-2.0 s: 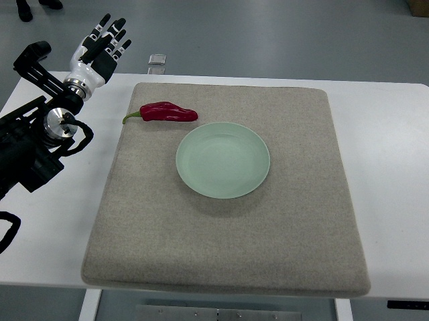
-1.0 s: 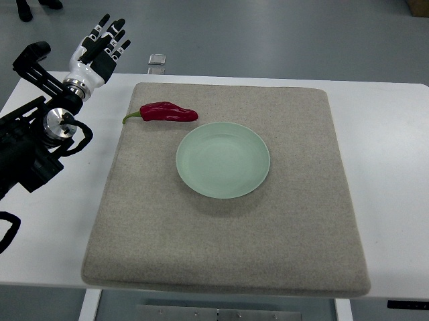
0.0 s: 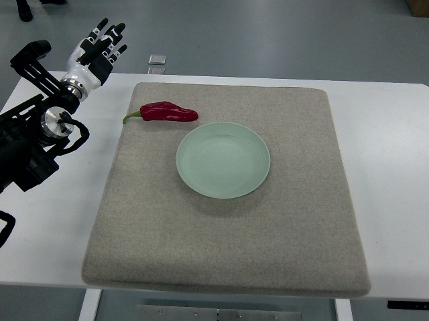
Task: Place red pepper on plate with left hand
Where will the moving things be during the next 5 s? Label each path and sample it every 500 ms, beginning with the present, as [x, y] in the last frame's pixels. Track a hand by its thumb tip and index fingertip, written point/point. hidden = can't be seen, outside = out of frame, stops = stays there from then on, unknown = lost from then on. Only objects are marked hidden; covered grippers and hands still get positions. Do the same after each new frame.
red pepper: [166, 112] [166, 112] [166, 112] [166, 112] [166, 112] [166, 112] [166, 112] [164, 114] [163, 116] [167, 113] [191, 114]
left robot hand: [123, 25]/[107, 19] [154, 44]/[137, 24] [175, 75]/[167, 39] [173, 114]/[179, 72] [166, 123]/[181, 81] [173, 136]/[194, 94] [168, 138]/[191, 99] [162, 134]/[181, 105] [164, 124]/[175, 111] [169, 121]/[179, 109] [193, 123]/[204, 110]

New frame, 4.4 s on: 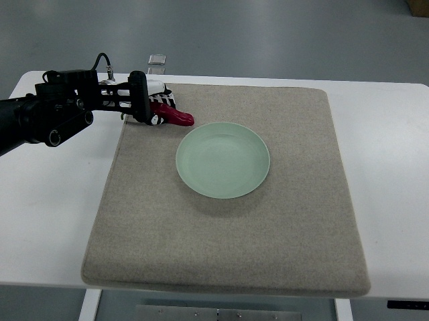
red pepper: [162, 113] [187, 114] [208, 117] [217, 130] [226, 143] stops
left robot hand: [165, 120]/[174, 108] [189, 122]/[199, 110] [209, 126]/[221, 114] [217, 140]/[231, 128] [225, 153]/[240, 141] [219, 151]/[241, 129] [196, 123]/[215, 94] [164, 99]/[177, 51] [155, 43]/[141, 11] [138, 13]/[113, 0] [130, 7]/[105, 0]

